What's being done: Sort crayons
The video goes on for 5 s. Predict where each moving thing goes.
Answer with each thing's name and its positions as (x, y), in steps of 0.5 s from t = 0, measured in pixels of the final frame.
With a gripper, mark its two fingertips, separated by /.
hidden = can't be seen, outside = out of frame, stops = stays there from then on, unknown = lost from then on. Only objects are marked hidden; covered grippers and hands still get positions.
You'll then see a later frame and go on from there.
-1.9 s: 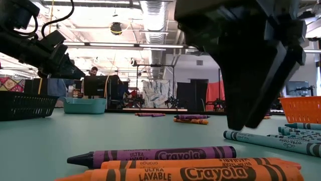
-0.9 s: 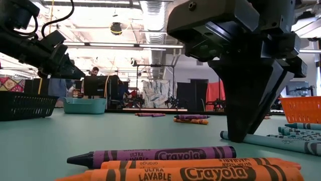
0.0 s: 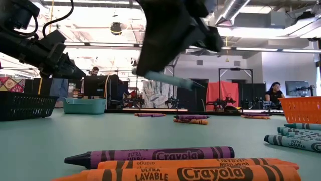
teal crayon: (170, 80) (145, 71) (135, 54) hidden hidden hidden hidden hidden hidden hidden (105, 63)
robot's left gripper: (82, 77)/(85, 76) (83, 78)/(85, 77) (92, 55)/(92, 51) (94, 16)/(88, 6) (100, 6)/outside outside outside outside (120, 48)/(120, 48) (117, 62)/(117, 62) (104, 70)/(104, 70)
robot's right gripper: (142, 71)/(142, 71) (125, 63)/(125, 63) (123, 38)/(123, 38) outside outside outside outside outside (142, 31)/(151, 32) (157, 35)/(166, 36) (178, 55)/(186, 53)

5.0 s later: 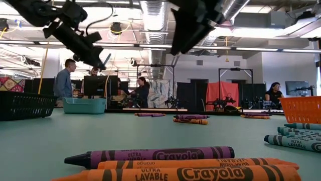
teal crayon: (105, 63) (95, 84) (92, 91) hidden hidden hidden hidden hidden hidden hidden hidden
purple crayon: (150, 157) (150, 157) (150, 157) (150, 157) (150, 157) (150, 157) (150, 157) (150, 157) (148, 154) (146, 149) (146, 147)
robot's left gripper: (104, 70)/(104, 70) (90, 89)/(91, 89) (84, 94)/(83, 95) (81, 94)/(80, 96) (88, 82)/(86, 86) (112, 66)/(112, 66) (109, 72)/(103, 71) (82, 66)/(67, 65) (71, 49)/(51, 46) (72, 47)/(51, 45) (81, 46)/(63, 48)
robot's right gripper: (178, 55)/(186, 53) (205, 56)/(212, 55) (209, 48)/(215, 49) (209, 48)/(216, 49) (233, 63)/(238, 59) (235, 31)/(224, 42) (205, 51)/(192, 64) (209, 125)/(193, 116) (205, 163)/(192, 146) (200, 170)/(195, 162) (191, 154)/(191, 154)

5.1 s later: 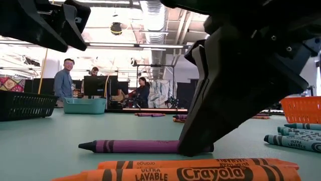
purple crayon: (146, 146) (142, 90) (140, 62) (140, 45) (153, 51) (156, 36) (149, 19) (135, 8) hidden hidden (155, 13)
robot's left gripper: (86, 46)/(70, 48) (97, 54)/(85, 58) (99, 62)/(90, 67) (110, 54)/(105, 60) (127, 62)/(124, 67) (132, 48)/(131, 51) (133, 43)/(129, 43) (122, 21)/(115, 17) (120, 11)/(113, 7) (118, 8)/(110, 4) (122, 41)/(115, 40)
robot's right gripper: (188, 142)/(188, 142) (176, 84)/(176, 84) (163, 53)/(163, 53) (162, 44)/(162, 44) (173, 50)/(173, 50) (171, 33)/(171, 33) (161, 18)/(161, 18) (148, 9)/(148, 9) outside outside (172, 17)/(172, 17)

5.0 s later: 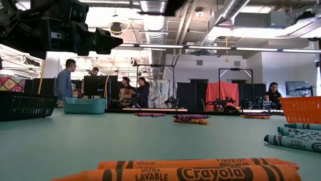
purple crayon: (155, 13) (166, 23) (175, 59) (144, 61) (120, 36) hidden hidden hidden (108, 29) (83, 46) (58, 63)
robot's left gripper: (122, 41)/(115, 40) (122, 33)/(116, 31) (127, 46)/(123, 44) (125, 42)/(119, 39) (116, 19)/(107, 15) outside outside outside (113, 25)/(112, 25) (68, 57)/(68, 57) (65, 62)/(64, 62)
robot's right gripper: (172, 17)/(172, 17) (177, 26)/(177, 26) (187, 64)/(187, 64) (152, 62)/(152, 62) (129, 37)/(129, 37) (115, 5)/(115, 5) outside (114, 5)/(119, 6) (121, 23)/(133, 22) (133, 48)/(142, 44) (134, 49)/(143, 44)

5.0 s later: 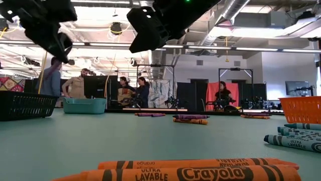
purple crayon: (58, 63) (38, 74) (20, 85) (13, 92) hidden hidden hidden hidden hidden hidden hidden
purple crayon: (191, 117) (191, 117) (191, 117) (191, 117) (191, 117) (191, 117) (191, 117) (191, 117) (188, 116) (187, 116) (185, 113)
robot's left gripper: (65, 62)/(64, 62) (44, 77)/(44, 77) (31, 85)/(31, 85) (21, 90)/(22, 90) (43, 76)/(43, 74) (78, 53)/(70, 47) (71, 95)/(57, 94) (72, 101)/(57, 101) (72, 100)/(57, 100) (73, 100)/(58, 100) (76, 99)/(62, 100)
robot's right gripper: (134, 49)/(143, 44) (142, 58)/(149, 51) (152, 61)/(157, 51) (155, 61)/(159, 51) (171, 54)/(173, 45) (192, 86)/(189, 78) (195, 97)/(189, 92) (195, 111)/(189, 107) (201, 121)/(196, 119) (199, 120)/(199, 119) (196, 113)/(196, 113)

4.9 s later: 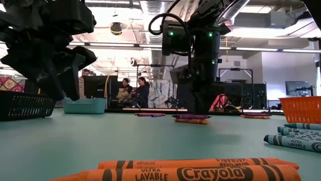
purple crayon: (189, 116) (171, 98) (161, 58) hidden hidden hidden (114, 15) (77, 37) (30, 65) (26, 74) hidden
purple crayon: (195, 117) (203, 118) (198, 117) (193, 116) (192, 116) (190, 115) stops
orange crayon: (192, 121) (197, 120) stops
robot's left gripper: (76, 99)/(62, 100) (89, 95)/(78, 98) (114, 48)/(112, 51) outside outside outside outside (64, 62)/(64, 62) (36, 71)/(36, 71) (32, 80)/(32, 80) (27, 86)/(28, 86)
robot's right gripper: (199, 116)/(199, 116) (182, 101)/(182, 101) (168, 59)/(168, 59) outside outside outside (136, 4)/(138, 6) (165, 39)/(167, 38) (177, 43)/(177, 41) (192, 48)/(192, 43) (193, 48)/(193, 43)

